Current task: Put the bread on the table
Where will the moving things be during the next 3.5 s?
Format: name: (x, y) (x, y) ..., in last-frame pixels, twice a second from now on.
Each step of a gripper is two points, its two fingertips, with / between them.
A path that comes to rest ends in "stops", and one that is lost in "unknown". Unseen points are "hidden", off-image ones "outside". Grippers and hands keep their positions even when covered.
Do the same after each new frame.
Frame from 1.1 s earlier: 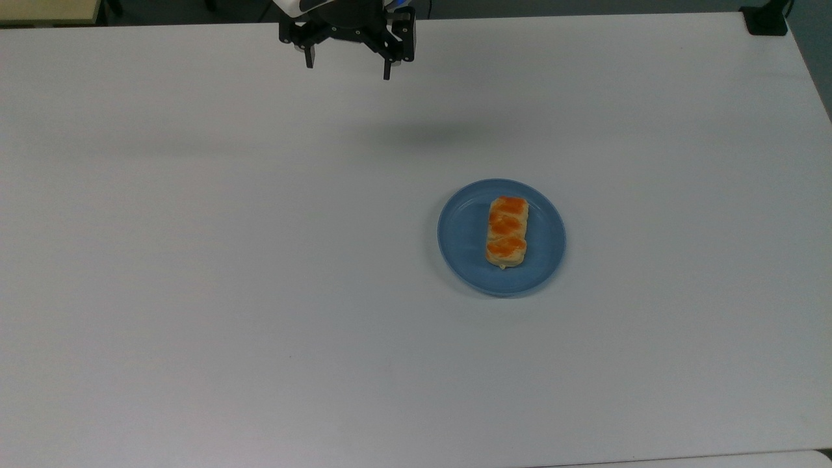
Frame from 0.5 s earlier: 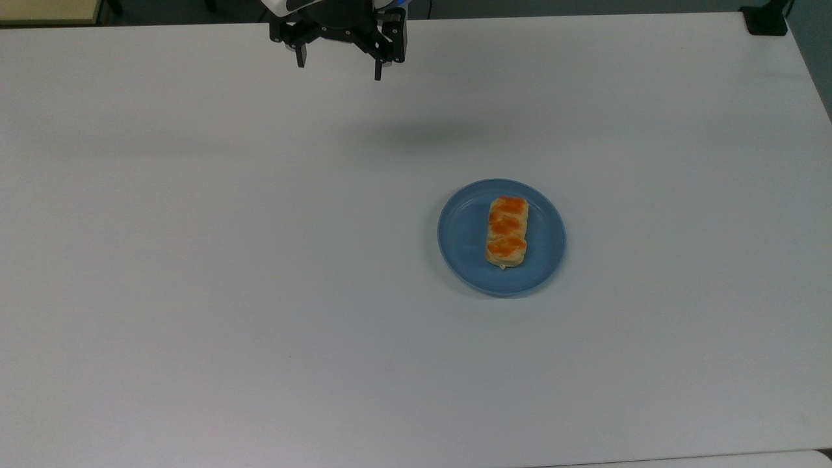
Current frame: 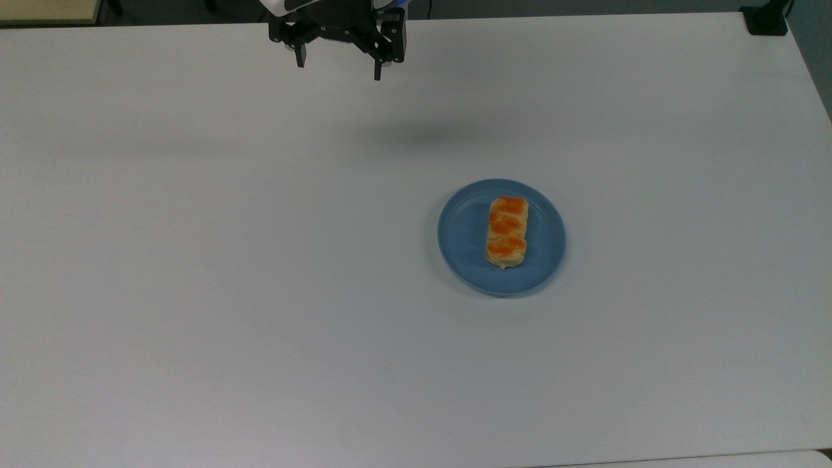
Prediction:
golden bread roll: (507, 231) (507, 231) (507, 231) (509, 233) (495, 224) (448, 192) (379, 169) (366, 163)
gripper: (303, 59)/(373, 71) (325, 90)/(393, 99) (438, 164)/(499, 176) (490, 209)/(546, 221) (498, 228)/(540, 238) (442, 188)/(472, 189) (356, 151)/(386, 148) (335, 145)/(385, 142)

